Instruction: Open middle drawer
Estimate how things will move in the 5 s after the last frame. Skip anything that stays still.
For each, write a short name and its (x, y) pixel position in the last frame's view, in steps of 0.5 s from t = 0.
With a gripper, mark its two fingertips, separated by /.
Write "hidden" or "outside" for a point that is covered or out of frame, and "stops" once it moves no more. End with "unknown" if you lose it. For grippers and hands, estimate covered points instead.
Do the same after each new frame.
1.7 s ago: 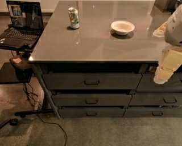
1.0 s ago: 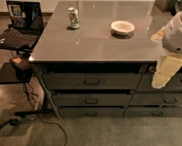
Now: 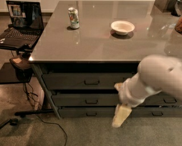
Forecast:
robot gripper: (115, 86)/(115, 126) (109, 92)/(108, 129) (111, 92)/(108, 126) (114, 90)/(110, 123) (114, 92)/(109, 124) (111, 96)/(105, 126) (110, 92)/(103, 119) (109, 92)/(102, 119) (108, 92)/(100, 116) (106, 90)/(97, 112) (105, 89)/(96, 109)

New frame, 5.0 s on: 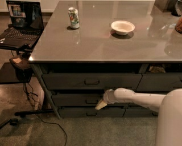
robot gripper: (105, 89)/(96, 109) (104, 90)/(96, 107) (103, 91)/(96, 105) (101, 92)/(96, 103) (101, 92)/(97, 102) (101, 93)/(97, 101) (100, 94)/(97, 102) (101, 96)/(99, 102) (103, 101)/(103, 104) (104, 103)/(104, 106) (104, 103)/(104, 106)

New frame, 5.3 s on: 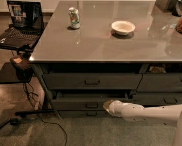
robot gripper: (104, 103)/(104, 106) (109, 96)/(101, 114) (114, 91)/(103, 117) (113, 91)/(102, 116) (111, 91)/(100, 116) (109, 91)/(98, 116) (107, 90)/(97, 113) (106, 91)/(97, 111) (103, 94)/(99, 107) (103, 95)/(99, 107) (102, 96)/(98, 108)

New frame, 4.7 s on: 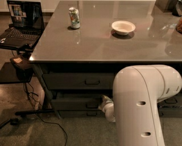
dark gray drawer with metal handle: (92, 101) (92, 102) (92, 102) (92, 102) (92, 102) (92, 102) (92, 102) (92, 103) (92, 104) stops
robot gripper: (103, 96)/(99, 108) (102, 96)/(98, 108) (102, 97)/(98, 109) (102, 97)/(98, 109) (102, 98)/(98, 109) (102, 98)/(98, 109) (102, 98)/(98, 109) (102, 100)/(99, 111) (102, 102)/(99, 114) (102, 104)/(99, 115) (102, 105)/(99, 116)

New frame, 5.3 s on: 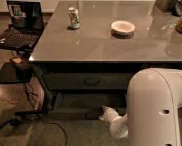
dark gray drawer with metal handle: (92, 106) (92, 107) (92, 108) (92, 108) (92, 110) (92, 111) (92, 112) (92, 113) stops
robot gripper: (102, 106)/(99, 117) (102, 109)/(99, 121) (102, 110)/(99, 122) (102, 111)/(99, 123) (103, 113)/(100, 125) (104, 117)/(101, 127) (105, 121)/(102, 130) (105, 122)/(102, 131) (105, 124)/(103, 132) (105, 124)/(103, 132) (106, 125)/(103, 133)

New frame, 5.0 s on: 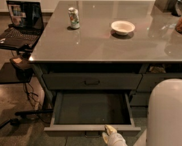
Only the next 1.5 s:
robot gripper: (106, 125)/(103, 133) (106, 127)/(104, 134) (106, 128)/(105, 133) (108, 128)/(103, 140)

